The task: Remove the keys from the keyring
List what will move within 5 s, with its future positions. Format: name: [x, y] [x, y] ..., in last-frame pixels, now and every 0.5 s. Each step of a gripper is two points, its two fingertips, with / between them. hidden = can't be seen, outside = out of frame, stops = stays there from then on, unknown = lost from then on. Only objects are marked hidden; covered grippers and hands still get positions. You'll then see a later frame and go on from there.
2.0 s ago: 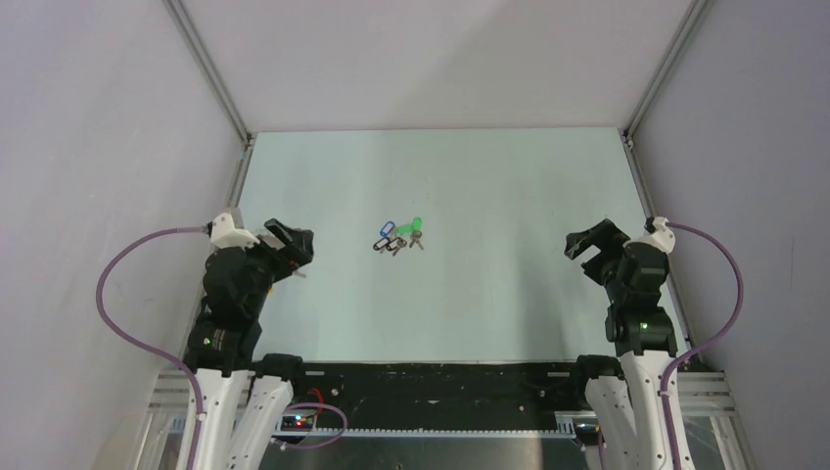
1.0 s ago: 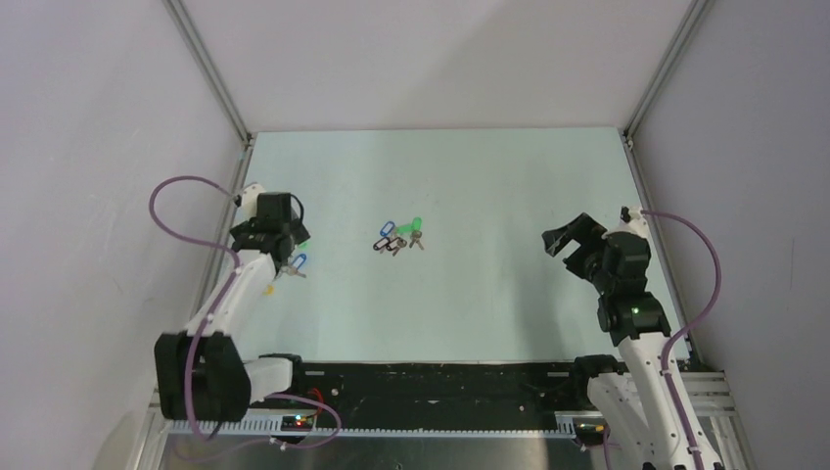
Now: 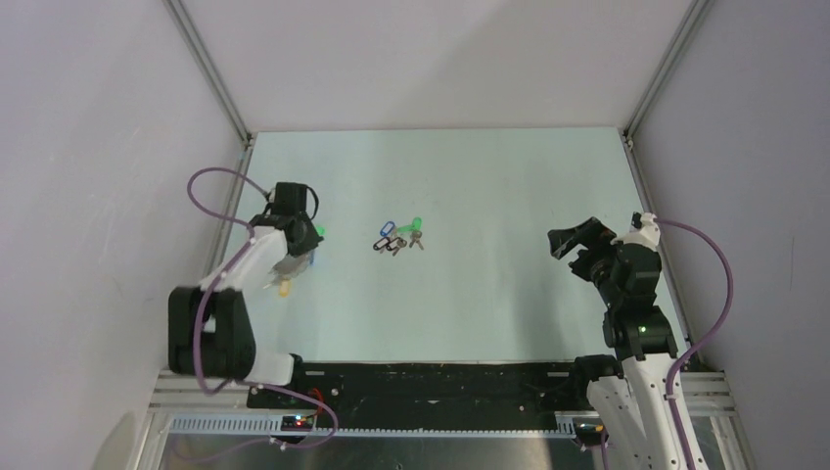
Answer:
large metal keyring with tagged keys: [294, 256] [335, 252] [386, 251] [397, 243] [405, 238] [411, 220] [424, 198] [437, 201] [433, 208] stops
robot's left gripper: [309, 248]/[309, 248] [330, 232]/[330, 232] [377, 225]/[377, 225] [387, 212]/[387, 212] [393, 205]/[393, 205] [377, 196]/[405, 203] [322, 211]/[361, 215] [371, 206]/[401, 228] [394, 193]/[417, 216] [405, 193]/[413, 202] [400, 197]/[411, 208]
robot's right gripper: [551, 232]/[579, 250] [527, 234]/[553, 244] [449, 280]/[464, 257] [416, 262]/[437, 230] [401, 242]/[421, 214] [414, 225]/[414, 225] [444, 206]/[444, 206] [459, 211]/[459, 211] stops

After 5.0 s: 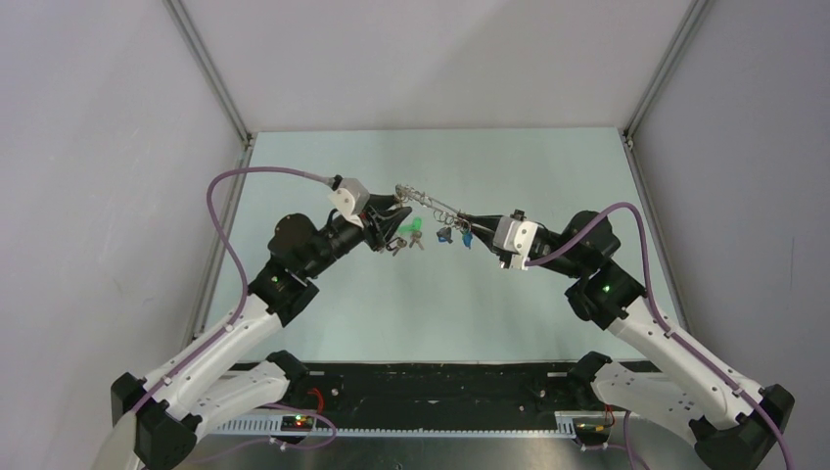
large metal keyring with tagged keys: [434, 210] [436, 210] [437, 209] [438, 208] [438, 208] [438, 208] [440, 206] [441, 206] [442, 205] [440, 210] [425, 246]
robot's left gripper: [401, 198]/[410, 207] [405, 202]/[407, 203] [395, 194]/[412, 211] [396, 199]/[409, 212] [409, 203]/[424, 222] [411, 196]/[419, 204] [395, 191]/[413, 206] [406, 198]/[423, 214] [417, 191]/[430, 202] [420, 198]/[420, 198] [412, 221]/[412, 221]
robot's right gripper: [457, 216]/[457, 216] [459, 217]/[459, 217] [460, 216]/[460, 216] [462, 215]/[462, 215] [461, 215]/[461, 215] [461, 214]/[461, 214] [463, 212]/[463, 212] [463, 212]/[463, 212] [463, 212]/[463, 212] [466, 210]/[466, 210] [465, 235]/[476, 205]

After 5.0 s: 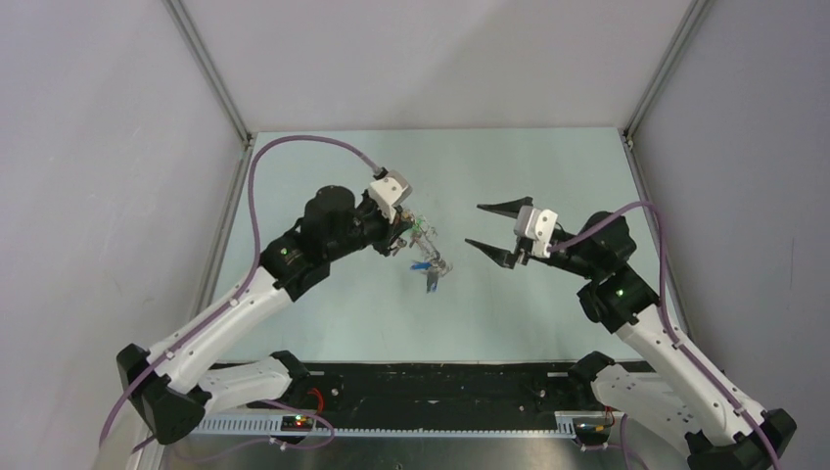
robot's left gripper: [412, 222]/[412, 222] [405, 231]/[405, 231] [402, 212]/[402, 212] [412, 215]/[412, 215] [425, 208]/[425, 208] [427, 208]/[427, 208] [428, 208]/[428, 208] [429, 206]/[429, 206] [430, 202]/[430, 202] [431, 211]/[431, 211] [430, 211]/[430, 211]
robot's right gripper: [465, 237]/[476, 207] [453, 242]/[456, 227] [443, 232]/[447, 217] [444, 216]/[448, 205] [438, 221]/[439, 210] [432, 230]/[433, 221] [428, 231]/[429, 226] [427, 226]/[427, 226] [430, 212]/[432, 206] [448, 209]/[453, 197] [434, 219]/[440, 209]

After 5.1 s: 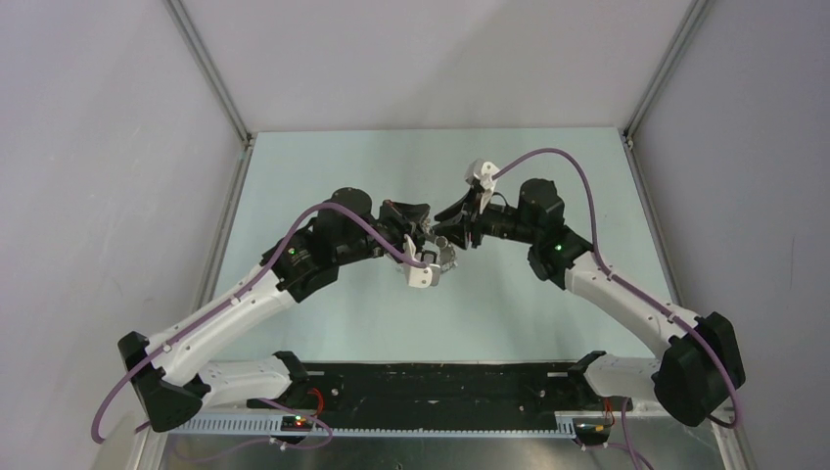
large metal keyring with tagged keys: [428, 253] [429, 258] [433, 262] [430, 266] [430, 264] [430, 261] [435, 257] [440, 258] [443, 262] [450, 254] [451, 252]
robot's right gripper: [430, 228]/[434, 217] [430, 237]/[434, 220] [430, 236]/[433, 215] [427, 238]/[430, 215] [427, 232]/[431, 212] [425, 232]/[426, 218] [424, 227]/[424, 227] [432, 224]/[432, 224] [441, 221]/[441, 221] [442, 217]/[442, 217] [438, 209]/[438, 209]

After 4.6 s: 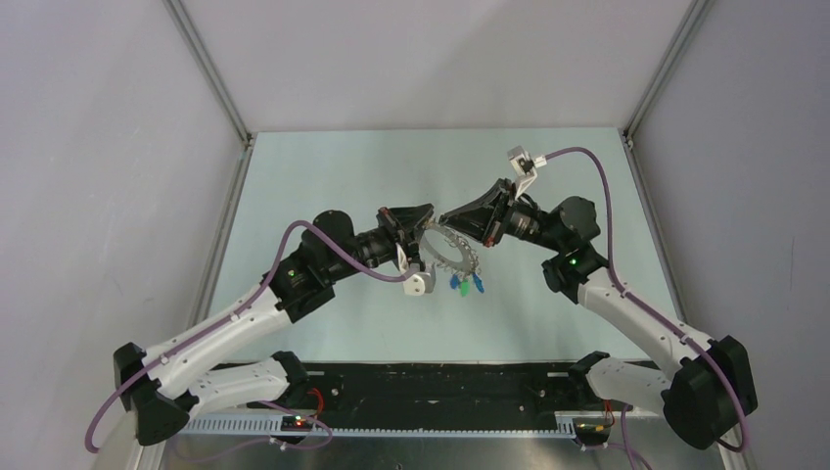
large metal keyring with tagged keys: [451, 252] [451, 252] [435, 245] [449, 254] [443, 258] [433, 258] [427, 254] [417, 250] [407, 266] [416, 267] [402, 267]
robot's left gripper: [433, 210]/[433, 210] [432, 208]/[432, 208] [428, 210]/[428, 210] [437, 218]/[437, 218] [440, 221]/[440, 221] [434, 226]/[434, 226] [420, 225]/[420, 225] [414, 232]/[414, 232] [407, 253]/[407, 253] stops
robot's right gripper: [441, 215]/[441, 215] [437, 208]/[437, 208] [435, 208]/[435, 208] [444, 218]/[444, 218] [442, 227]/[442, 227] [432, 226]/[433, 221] [447, 233]/[454, 216] [430, 258]/[434, 236] [421, 244]/[426, 228] [412, 253]/[416, 239] [411, 250]/[413, 243]

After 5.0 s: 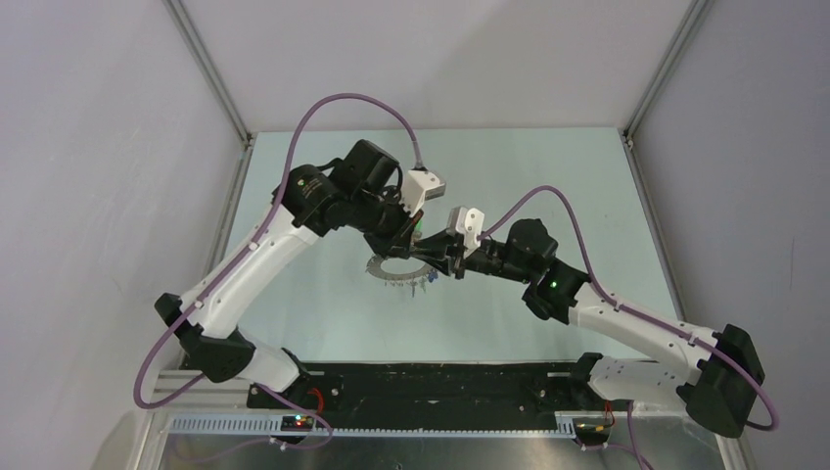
large metal keyring with tagged keys: [402, 267] [408, 271] [405, 267] [403, 271] [406, 266] [404, 265] [407, 260] [422, 252] [432, 257] [400, 232] [404, 226]
robot's left gripper: [409, 256]/[409, 256] [409, 257]/[409, 257] [407, 259]/[407, 259] [408, 261]/[408, 261] [408, 260]/[408, 260] [409, 261]/[409, 261] [408, 253]/[408, 253] [415, 247]/[415, 247] [424, 249]/[424, 249] [413, 222]/[413, 222] [411, 211]/[411, 211]
robot's right gripper: [411, 250]/[413, 242] [411, 252]/[413, 244] [416, 249]/[421, 237] [414, 252]/[419, 238] [415, 259]/[420, 244] [410, 251]/[413, 240] [413, 241]/[413, 241] [426, 233]/[426, 233] [428, 236]/[428, 236] [436, 235]/[443, 218] [429, 222]/[436, 208]

